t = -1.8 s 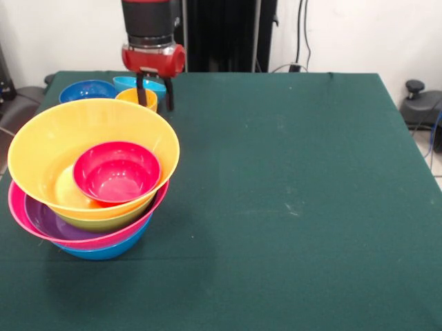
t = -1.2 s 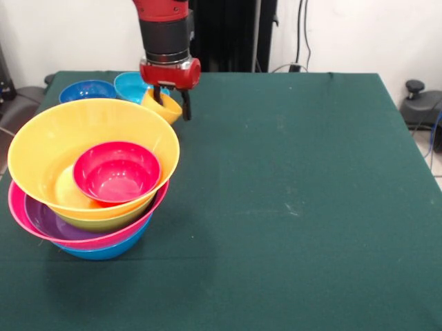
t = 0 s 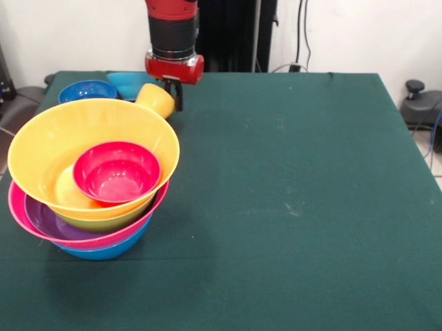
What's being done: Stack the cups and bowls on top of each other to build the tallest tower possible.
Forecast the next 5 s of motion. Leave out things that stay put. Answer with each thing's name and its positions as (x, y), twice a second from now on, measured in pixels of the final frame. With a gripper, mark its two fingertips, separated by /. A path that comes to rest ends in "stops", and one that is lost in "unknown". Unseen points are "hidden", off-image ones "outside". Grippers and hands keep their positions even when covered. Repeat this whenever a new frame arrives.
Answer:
yellow cup: (151, 108) (146, 110) (151, 86) (164, 67) (205, 67) (250, 76) (247, 104) (244, 119) (236, 116) stops
gripper: (176, 110)/(176, 110) (169, 104)/(169, 104) (175, 80)/(175, 80) (186, 56)/(186, 56) (229, 58)/(229, 58) (281, 68)/(281, 68) (272, 93)/(272, 93) (276, 108)/(257, 99) (277, 111)/(257, 102) (266, 109)/(246, 100) (204, 88)/(187, 80)

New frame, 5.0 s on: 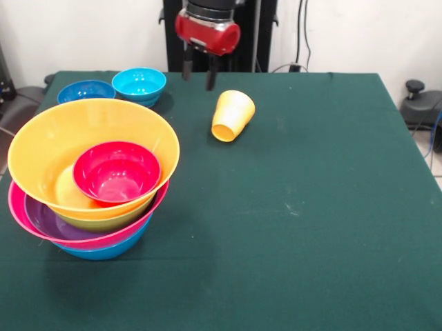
small dark blue bowl: (87, 98) (87, 98) (87, 98) (87, 98) (87, 98) (87, 98) (87, 98) (87, 98) (87, 98) (84, 99) (78, 102)
gripper: (205, 88)/(189, 80) (209, 84)/(192, 77) (219, 78)/(203, 72) (205, 64)/(190, 59) (200, 60)/(185, 56) (196, 60)/(182, 56) (189, 64)/(175, 61) (184, 76)/(169, 73) (178, 81)/(163, 79) (170, 80)/(156, 78) (157, 72)/(142, 69)

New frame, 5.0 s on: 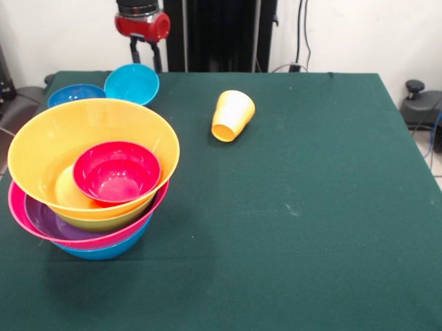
small light blue bowl: (132, 87) (131, 89) (131, 92) (130, 93) (128, 92) (125, 90) (124, 88) (123, 86) (123, 86) (123, 86) (115, 81)
gripper: (156, 71)/(141, 68) (151, 69)/(135, 65) (154, 70)/(138, 67) (153, 70)/(136, 67) (149, 65)/(132, 62) (154, 67)/(135, 63) (172, 97)/(153, 95) (180, 106)/(162, 105) (149, 87)/(132, 85) (147, 84)/(130, 82) (153, 75)/(136, 74)

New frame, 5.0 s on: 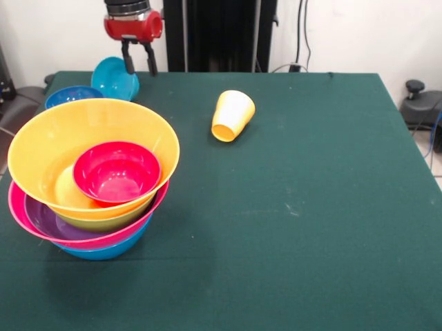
small light blue bowl: (115, 81) (116, 81) (115, 80) (115, 80) (123, 79) (130, 77) (130, 76) (125, 73) (110, 72) (113, 77) (110, 78)
gripper: (153, 76)/(136, 75) (151, 66)/(136, 65) (147, 65)/(132, 64) (147, 65)/(132, 64) (158, 68)/(142, 67) (168, 80)/(153, 80) (170, 87)/(155, 87) (153, 83)/(137, 83) (127, 67)/(111, 65) (122, 65)/(106, 64) (126, 66)/(110, 65)

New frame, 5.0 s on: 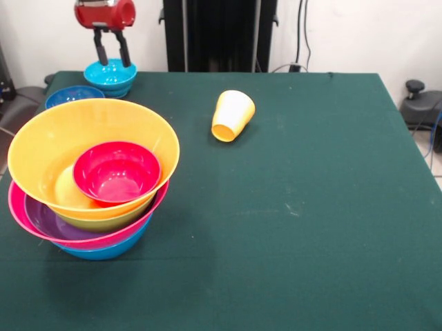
gripper: (126, 66)/(110, 65) (151, 72)/(134, 72) (156, 72)/(139, 71) (151, 62)/(134, 60) (164, 64)/(148, 63) (180, 70)/(165, 71) (161, 66)/(146, 65) (140, 61)/(126, 59) (138, 64)/(123, 62) (125, 61)/(110, 58) (124, 61)/(109, 58)

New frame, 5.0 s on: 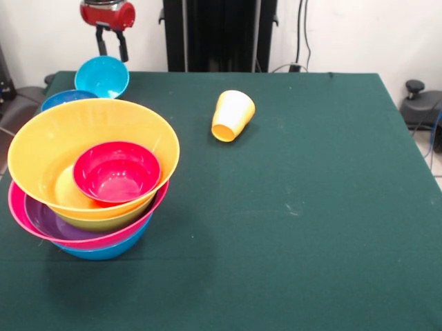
gripper: (124, 61)/(109, 58) (128, 55)/(113, 52) (130, 43)/(114, 40) (146, 56)/(130, 54) (154, 72)/(137, 71) (145, 74)/(129, 73) (136, 73)/(122, 71) (145, 79)/(130, 78) (146, 84)/(130, 83) (134, 86)/(119, 84) (120, 87)/(105, 85)

